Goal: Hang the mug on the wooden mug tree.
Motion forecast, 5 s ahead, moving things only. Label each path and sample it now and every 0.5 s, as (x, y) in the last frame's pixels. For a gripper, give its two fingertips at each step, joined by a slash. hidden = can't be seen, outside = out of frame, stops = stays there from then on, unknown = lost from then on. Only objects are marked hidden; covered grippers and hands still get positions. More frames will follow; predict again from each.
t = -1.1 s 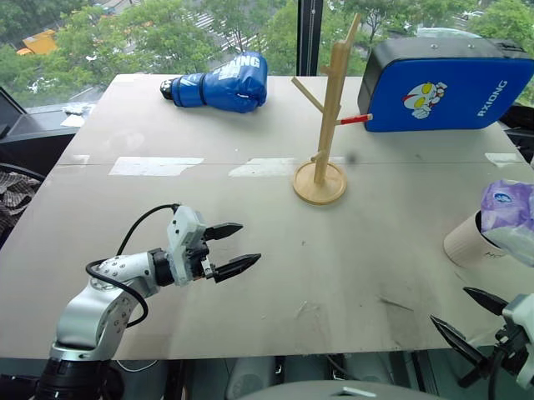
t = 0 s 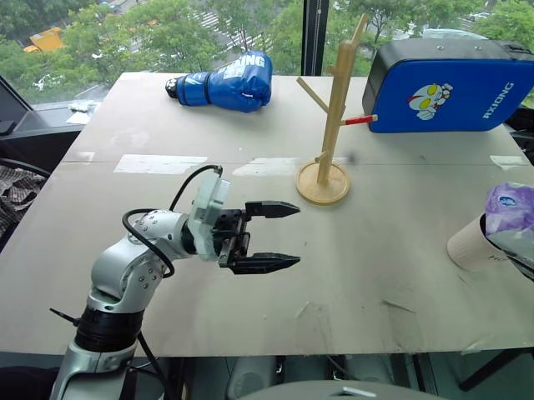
pale pink mug: (486, 238) (486, 238) (486, 238) (486, 238) (486, 238) (486, 238) (486, 238) (478, 223) (466, 198) (410, 169) (363, 154)
purple tissue pack: (511, 219) (515, 225) (518, 232) hidden (520, 220) (517, 223) (517, 223) (517, 223) (517, 223) hidden hidden
left gripper: (300, 210)/(300, 259) (297, 206)/(301, 253) (294, 201)/(301, 245) (294, 192)/(302, 236) (294, 191)/(304, 234) (293, 191)/(303, 233) (291, 195)/(300, 237) (284, 194)/(295, 236) (275, 191)/(290, 230) (252, 192)/(269, 227) (235, 193)/(255, 225)
right gripper: (517, 233)/(507, 255) (522, 234)/(514, 249) (526, 233)/(521, 242) outside outside outside (516, 239)/(508, 253) (509, 228)/(502, 240) (497, 208)/(492, 218) (439, 161)/(434, 173) (385, 123)/(380, 139)

